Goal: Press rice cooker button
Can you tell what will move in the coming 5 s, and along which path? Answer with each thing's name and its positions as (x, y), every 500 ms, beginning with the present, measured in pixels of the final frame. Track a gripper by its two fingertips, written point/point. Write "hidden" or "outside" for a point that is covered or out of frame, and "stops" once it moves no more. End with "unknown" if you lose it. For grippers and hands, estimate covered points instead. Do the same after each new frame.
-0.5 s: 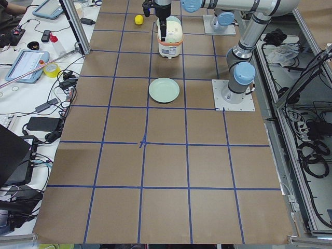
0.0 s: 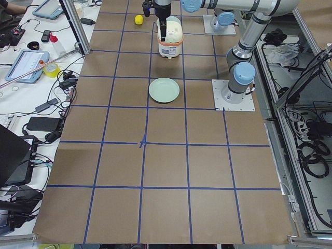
right black gripper: outside outside outside outside outside outside outside outside (171, 22)/(171, 21) (170, 18)/(170, 17) (170, 14)/(170, 13)

